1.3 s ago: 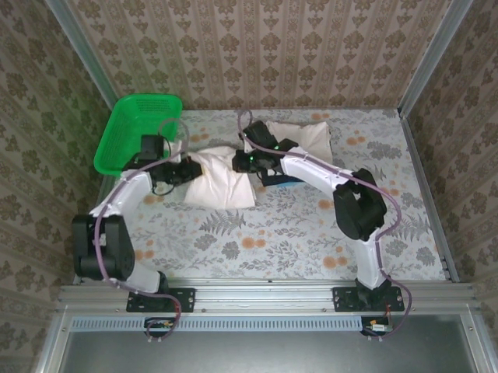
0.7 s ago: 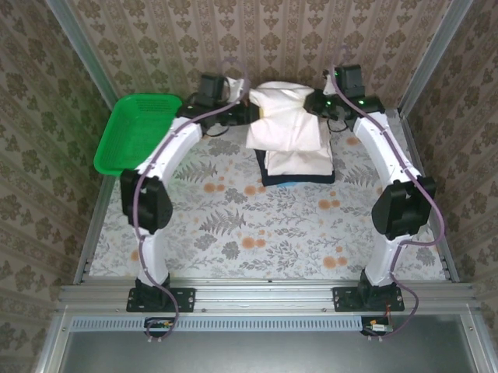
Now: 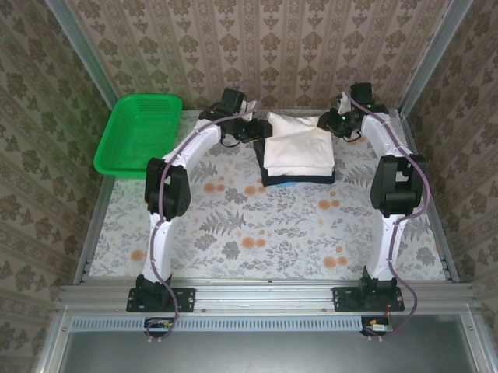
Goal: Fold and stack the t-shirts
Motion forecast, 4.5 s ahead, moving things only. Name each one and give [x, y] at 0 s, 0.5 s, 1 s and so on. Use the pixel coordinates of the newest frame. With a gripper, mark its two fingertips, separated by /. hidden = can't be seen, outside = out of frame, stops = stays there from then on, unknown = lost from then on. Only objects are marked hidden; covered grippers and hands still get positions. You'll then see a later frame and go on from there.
white t-shirt: [299, 141] [298, 141] [296, 142] [295, 140] [296, 140] [304, 138] [345, 131] [381, 126] stops
folded white t-shirt: [299, 148] [299, 148] [299, 148] [299, 148] [299, 148] [306, 146] [345, 140] [380, 135] stops
folded black t-shirt: [296, 159] [296, 159] [296, 159] [296, 159] [296, 159] [303, 157] [341, 150] [374, 144] stops
robot's left gripper: [261, 137]/[271, 135] [260, 116]/[274, 117] [250, 130]/[262, 130] [204, 134]/[225, 130] [166, 174]/[189, 165] [168, 176]/[191, 167] [170, 173]/[193, 165] [169, 172]/[192, 163] [139, 180]/[167, 172] [153, 184]/[178, 182]
robot's right gripper: [319, 126]/[325, 129] [309, 133]/[321, 135] [304, 145]/[321, 147] [250, 159]/[275, 148] [253, 159]/[269, 146] [270, 160]/[284, 147] [321, 148]/[339, 136] [343, 139]/[364, 128] [330, 157]/[360, 156] [350, 178]/[378, 183]

